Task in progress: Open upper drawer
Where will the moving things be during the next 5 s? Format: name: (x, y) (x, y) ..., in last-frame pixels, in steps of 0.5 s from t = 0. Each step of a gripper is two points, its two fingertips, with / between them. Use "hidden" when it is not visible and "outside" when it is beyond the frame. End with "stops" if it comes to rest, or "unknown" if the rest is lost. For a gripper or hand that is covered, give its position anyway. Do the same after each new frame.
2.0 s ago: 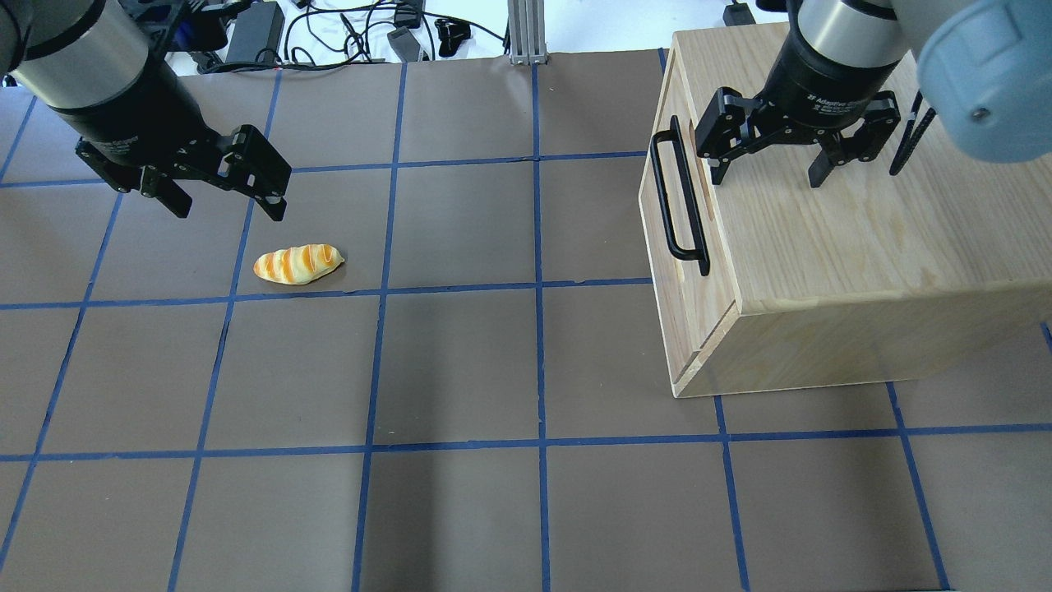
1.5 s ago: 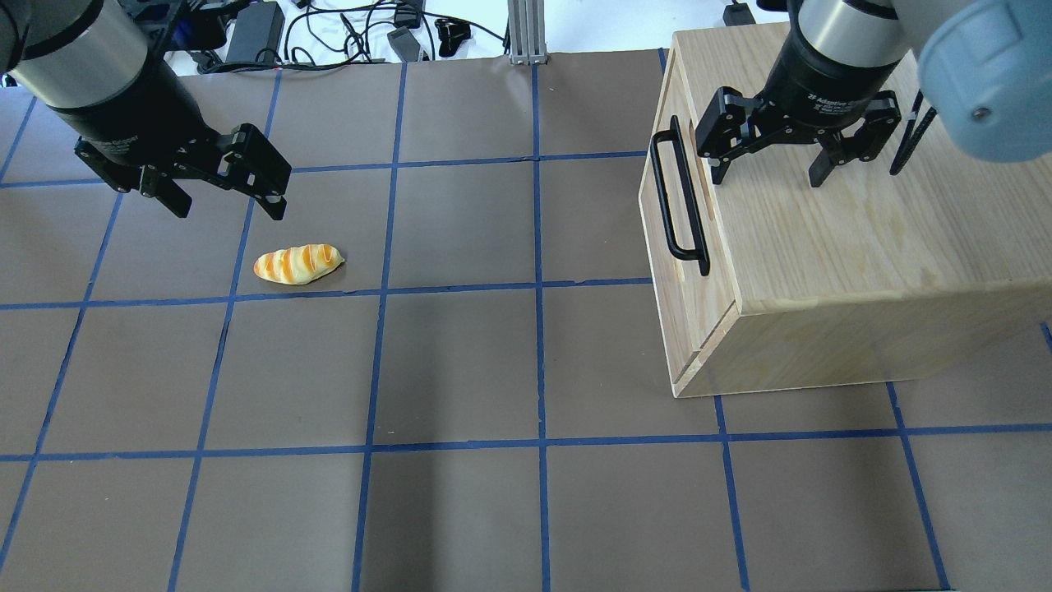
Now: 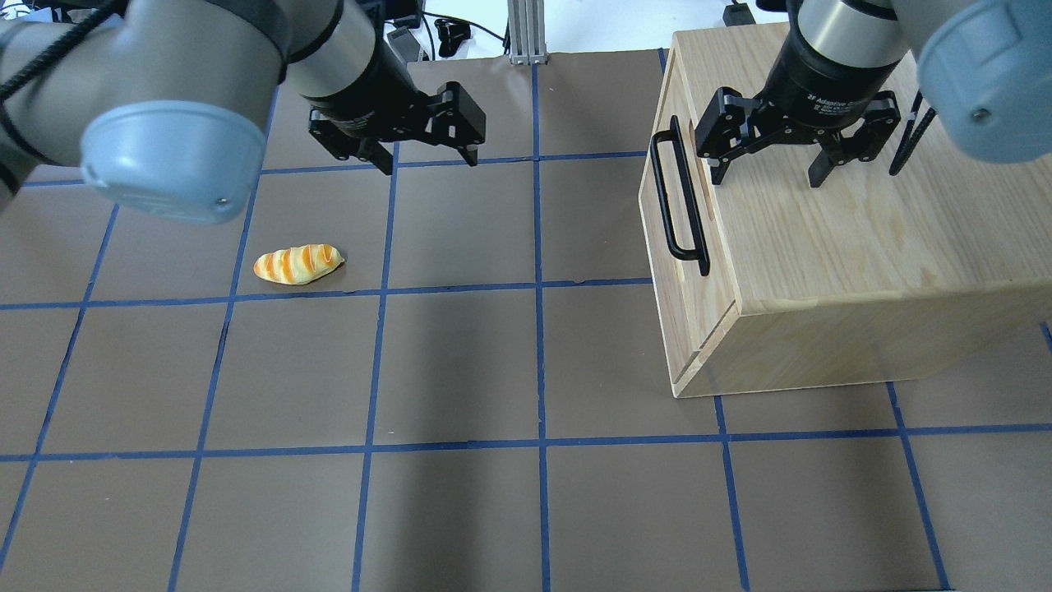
robot's left gripper: (414, 169)/(490, 160) (486, 181)/(559, 164) (537, 183)/(609, 156) (572, 193)/(643, 164) (593, 197)/(662, 165) (606, 208)/(675, 176) (606, 213)/(674, 181) (603, 217)/(671, 186) (599, 222)/(667, 192) (597, 225)/(664, 195) (588, 223)/(656, 194)

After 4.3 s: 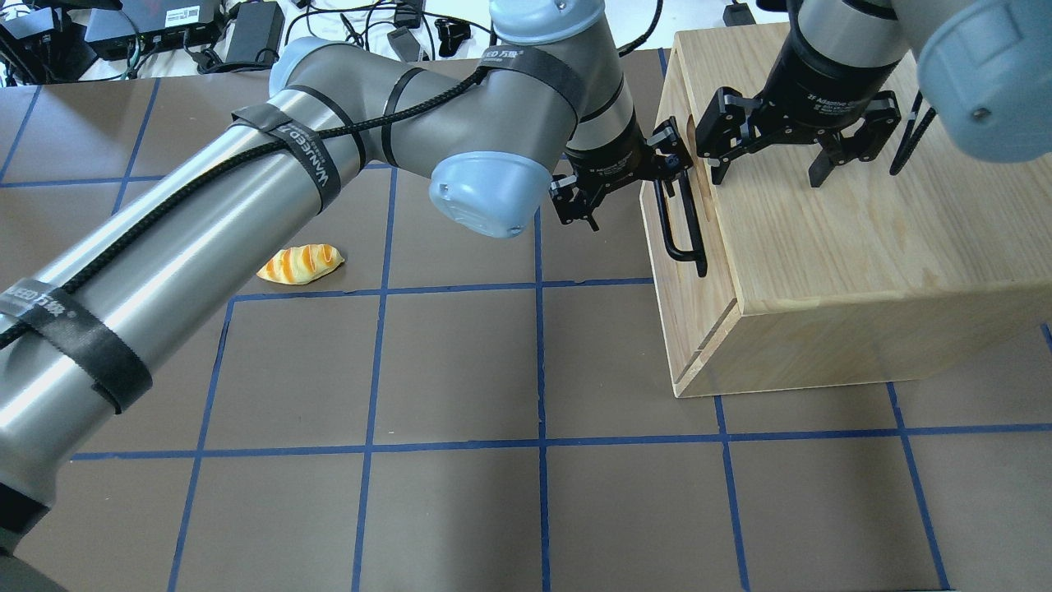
wooden upper drawer with black handle: (832, 197) (824, 197) (817, 197) (808, 197) (794, 198) (779, 199) (761, 200) (741, 201) (727, 202) stops
robot's left gripper: (598, 225)/(666, 194) (591, 224)/(658, 195) (581, 222)/(650, 194) (571, 220)/(640, 193) (558, 214)/(628, 189) (544, 211)/(613, 187) (522, 206)/(591, 183) (493, 199)/(563, 178) (471, 192)/(542, 172) (467, 189)/(539, 167) (476, 198)/(547, 176)

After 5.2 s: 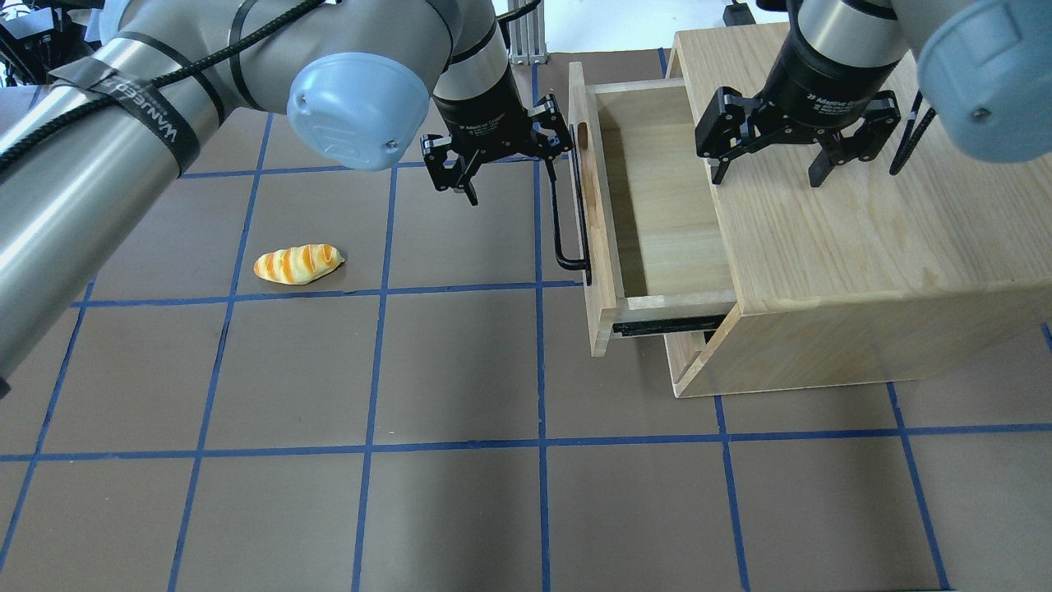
wooden upper drawer with black handle: (727, 202) (727, 202) (727, 202) (727, 202) (725, 202) (718, 202) (711, 202) (702, 202) (695, 202) stops
robot's left gripper: (478, 200)/(549, 178) (481, 203)/(551, 181) (482, 206)/(552, 184) (490, 201)/(560, 176) (490, 205)/(560, 181) (489, 211)/(558, 188) (474, 210)/(543, 190) (465, 207)/(535, 188) (453, 202)/(523, 184) (448, 200)/(518, 183) (440, 198)/(513, 179)

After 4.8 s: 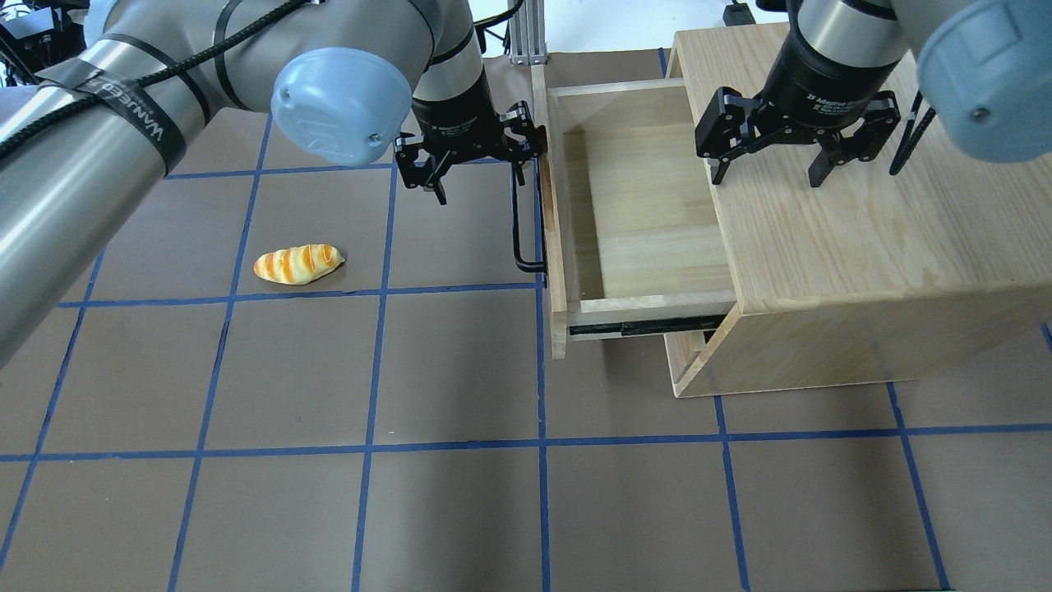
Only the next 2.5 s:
robot's left gripper: (445, 198)/(516, 181) (433, 196)/(509, 176) (384, 150)/(472, 133) (252, 106)/(341, 102) (185, 147)/(271, 145) (179, 157)/(266, 155)

